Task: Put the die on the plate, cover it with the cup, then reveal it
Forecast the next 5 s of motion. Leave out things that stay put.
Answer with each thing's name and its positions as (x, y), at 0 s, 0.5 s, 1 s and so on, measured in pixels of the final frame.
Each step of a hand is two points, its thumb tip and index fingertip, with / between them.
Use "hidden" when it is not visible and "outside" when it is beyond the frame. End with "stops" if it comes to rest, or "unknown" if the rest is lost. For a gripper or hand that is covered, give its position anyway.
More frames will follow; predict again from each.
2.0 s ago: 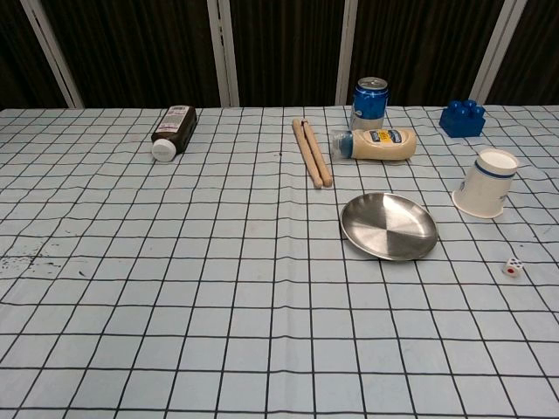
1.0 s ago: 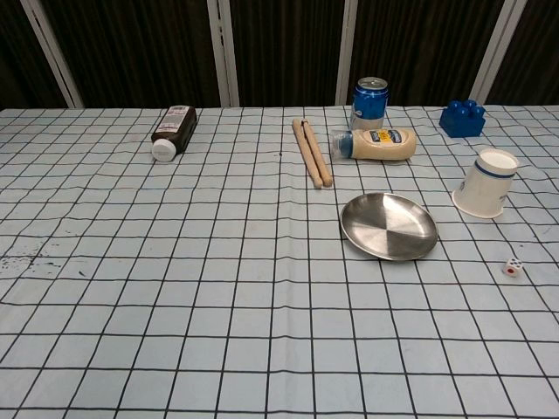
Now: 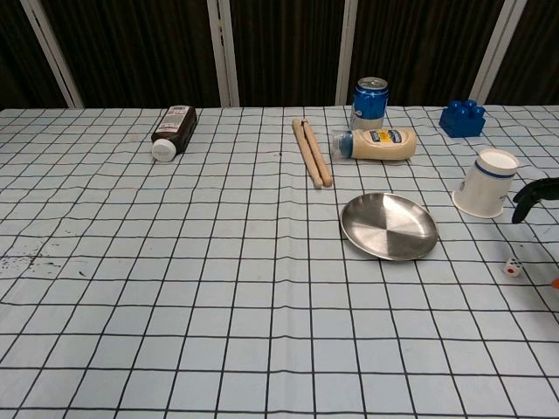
small white die: (513, 267) (513, 267) (513, 267) (513, 267) (513, 267) (513, 267) (512, 266) (511, 266) (513, 266) (521, 256) (520, 219)
robot hand with orange thumb tip: (552, 284)/(515, 221) (531, 292)/(499, 238) (528, 293)/(500, 247) (521, 284)/(500, 250) (517, 279)/(503, 252) (518, 276)/(509, 253) (518, 273)/(511, 253) (514, 272)/(509, 255) (512, 272)/(511, 257) (518, 264)/(516, 246) (517, 228)/(516, 208)

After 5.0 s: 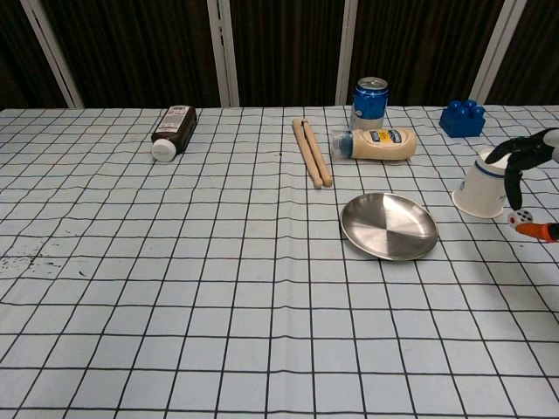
small white die: (520, 219) (448, 199) (402, 208) (385, 222) (386, 224) (390, 222) stops
robot hand with orange thumb tip: (517, 228)/(516, 208) (446, 206)/(444, 188) (399, 214)/(397, 199) (382, 227)/(380, 213) (384, 229)/(381, 215) (393, 230)/(381, 214) (401, 233)/(371, 189) (449, 166)/(420, 109) (492, 165)/(464, 110) (497, 174)/(472, 125) (504, 178)/(493, 147)

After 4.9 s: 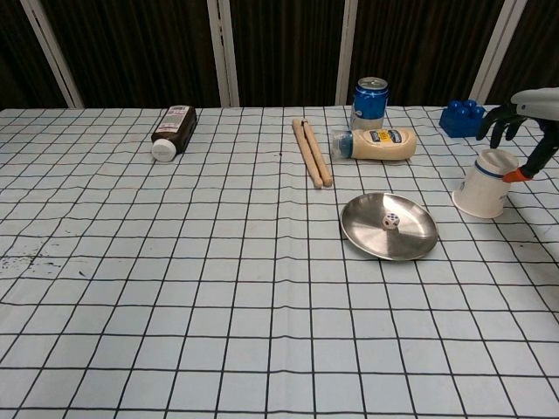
white paper cup: (486, 184) (486, 185) (488, 186) (491, 186) (471, 180) (424, 189) (405, 201) (395, 206) (391, 203) (380, 200) (400, 204)
robot hand with orange thumb tip: (505, 178)/(493, 147) (500, 180)/(493, 149) (498, 178)/(495, 150) (501, 177)/(498, 149) (482, 172)/(478, 143) (435, 180)/(427, 150) (413, 193)/(406, 163) (401, 200)/(395, 170) (397, 195)/(391, 166) (387, 192)/(381, 162) (407, 197)/(401, 168)

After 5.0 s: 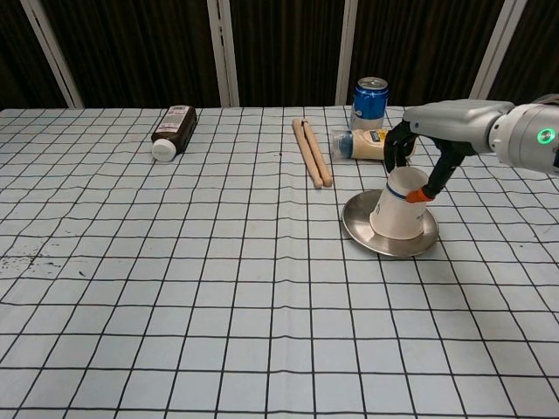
white paper cup: (400, 204) (395, 218) (376, 216) (388, 204) (402, 218) (371, 224) (371, 215) (386, 216) (362, 227) (400, 220) (384, 234)
round steel plate: (390, 223) (386, 232) (374, 232) (377, 225) (391, 227) (376, 239) (371, 235) (376, 235) (367, 247) (387, 236) (395, 247)
robot hand with orange thumb tip: (407, 197)/(401, 168) (402, 211)/(394, 180) (382, 210)/(375, 179) (394, 198)/(387, 168) (409, 214)/(399, 181) (376, 220)/(367, 186) (376, 210)/(369, 177) (391, 212)/(383, 179) (368, 223)/(358, 188) (407, 215)/(397, 182) (393, 231)/(380, 195)

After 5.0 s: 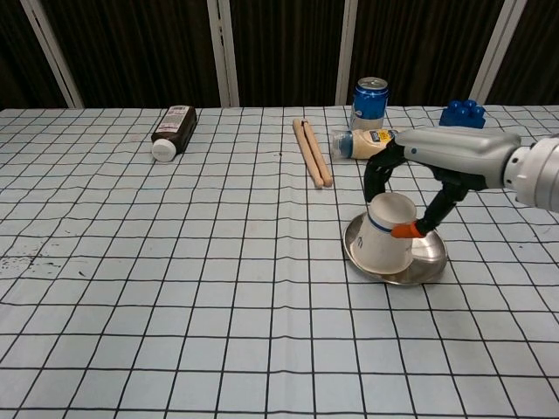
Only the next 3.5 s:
white paper cup: (384, 234) (355, 216) (384, 224) (365, 225) (375, 190) (438, 159) (482, 174) (487, 177)
round steel plate: (395, 247) (356, 247) (374, 244) (376, 248) stops
robot hand with orange thumb tip: (393, 231)/(380, 195) (359, 211)/(352, 179) (392, 218)/(382, 185) (374, 220)/(364, 185) (383, 185)/(375, 151) (443, 152)/(436, 123) (485, 167)/(480, 140) (495, 179)/(466, 120)

